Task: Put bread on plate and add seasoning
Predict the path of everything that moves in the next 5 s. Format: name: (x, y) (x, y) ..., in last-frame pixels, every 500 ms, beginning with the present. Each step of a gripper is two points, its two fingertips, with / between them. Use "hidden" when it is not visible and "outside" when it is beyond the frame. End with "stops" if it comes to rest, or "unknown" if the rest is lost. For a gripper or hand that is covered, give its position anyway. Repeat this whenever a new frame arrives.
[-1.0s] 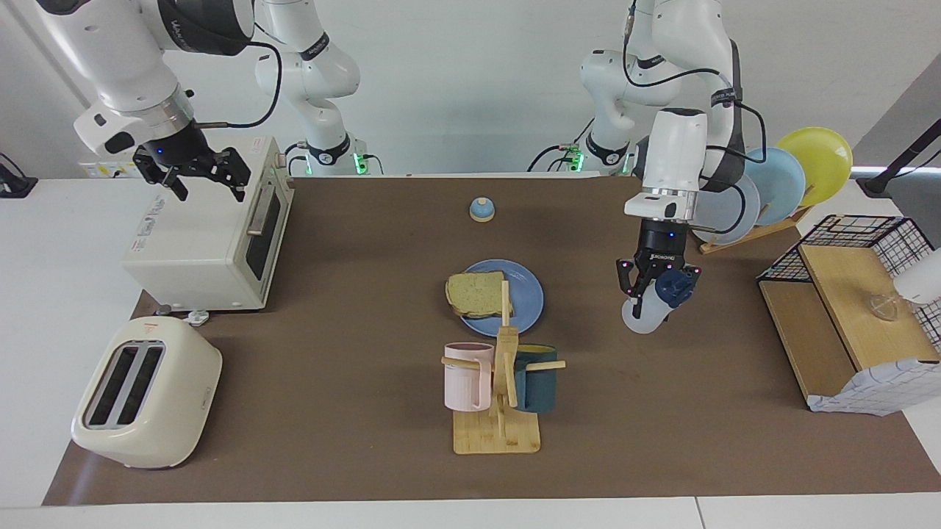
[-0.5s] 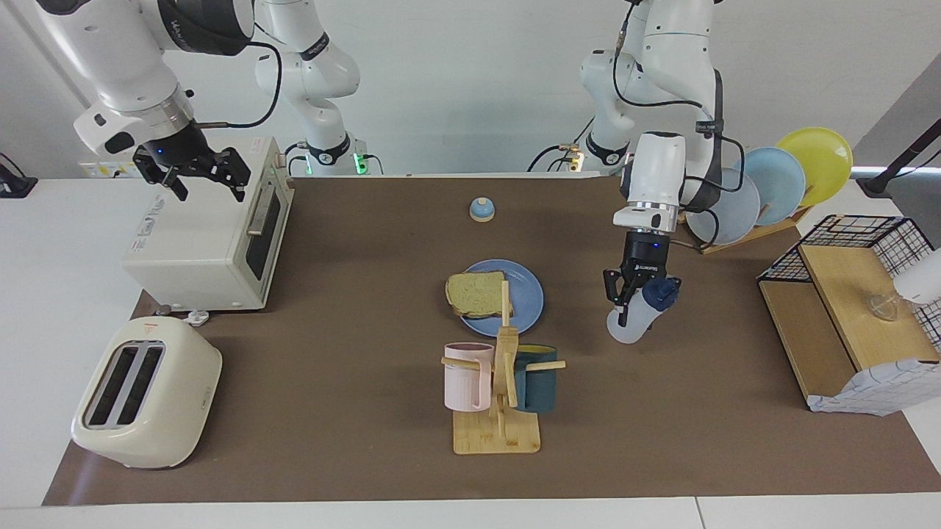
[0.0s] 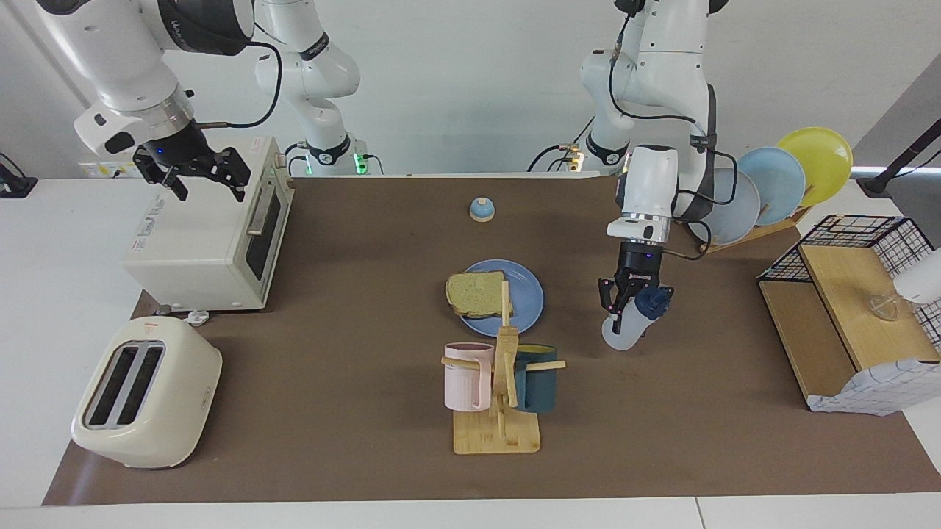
seasoning bottle with blue cap: (634, 319) (625, 331) (619, 334) stops
robot's left gripper: (620, 336)/(642, 338) (612, 346)/(633, 348) (607, 348)/(628, 350) (600, 343)/(637, 348) (599, 334)/(640, 339) (598, 306)/(639, 312) (581, 276)/(621, 284) (551, 243)/(593, 252) (555, 224)/(600, 228) (590, 211)/(638, 210) (635, 214)/(685, 211)

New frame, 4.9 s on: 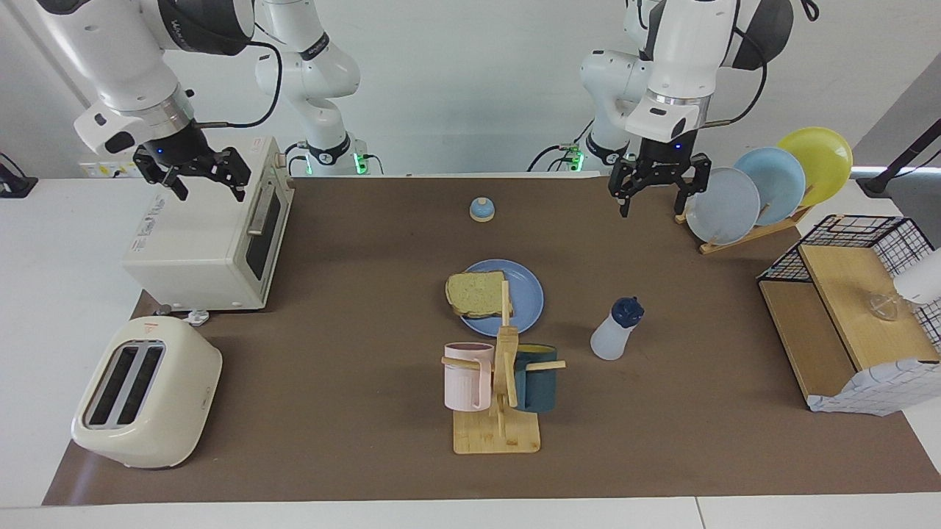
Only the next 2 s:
robot's left gripper: (629, 214)/(679, 211) (683, 209)/(735, 207) (693, 211)/(742, 209) (689, 212)/(739, 212) (688, 202)/(738, 202)

